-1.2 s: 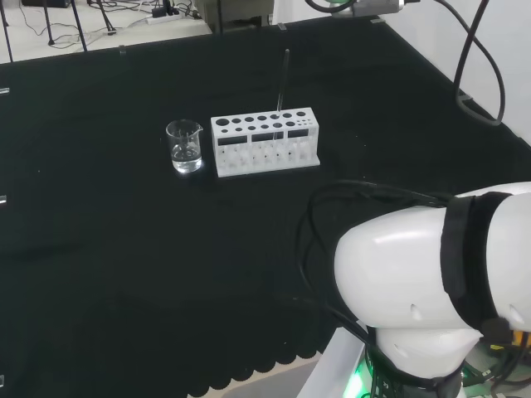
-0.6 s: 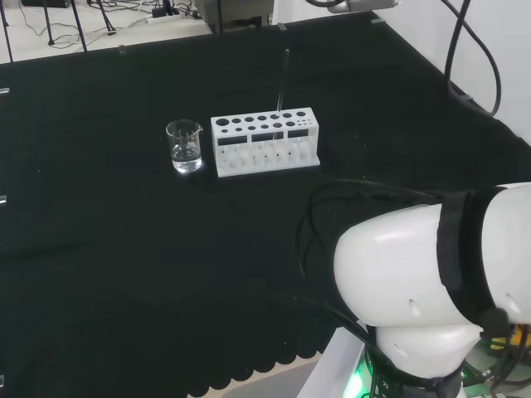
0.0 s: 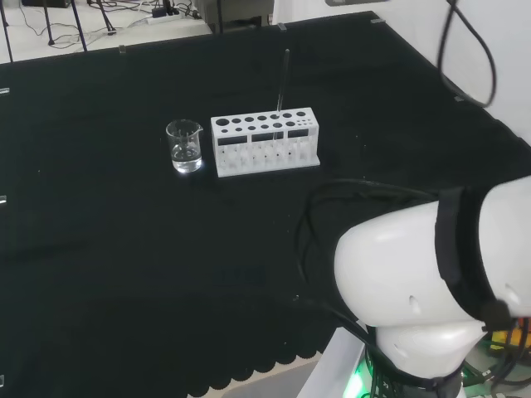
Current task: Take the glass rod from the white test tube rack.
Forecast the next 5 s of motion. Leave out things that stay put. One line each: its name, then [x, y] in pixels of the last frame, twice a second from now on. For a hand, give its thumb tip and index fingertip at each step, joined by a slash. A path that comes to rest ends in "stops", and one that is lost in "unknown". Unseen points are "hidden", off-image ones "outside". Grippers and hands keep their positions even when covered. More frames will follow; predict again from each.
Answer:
clear glass rod: [280, 103] [280, 103] [280, 103] [280, 103] [280, 103] [280, 103] [280, 103] [280, 103] [280, 103] [280, 100] [278, 88]
white robot hand: outside [244, 12]/[256, 2] outside outside [274, 15]/[287, 2] [277, 21]/[291, 7] [283, 32]/[297, 16] [281, 48]/[294, 30] [274, 65]/[282, 48] [277, 69]/[280, 59] [277, 55]/[278, 46]

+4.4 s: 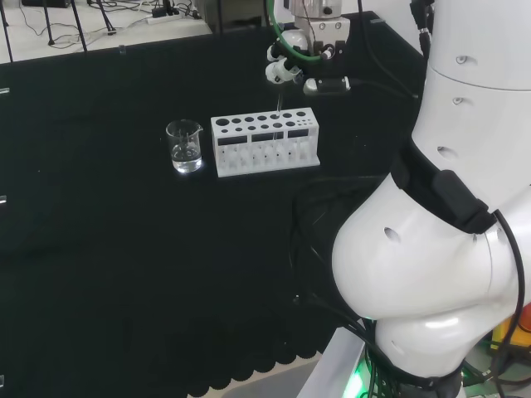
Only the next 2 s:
clear glass rod: [280, 103] [279, 91] [277, 78] [275, 66] [272, 36]
white robot hand: [277, 72]/[280, 62] [277, 58]/[278, 49] [277, 44]/[276, 35] [276, 30]/[274, 22] outside

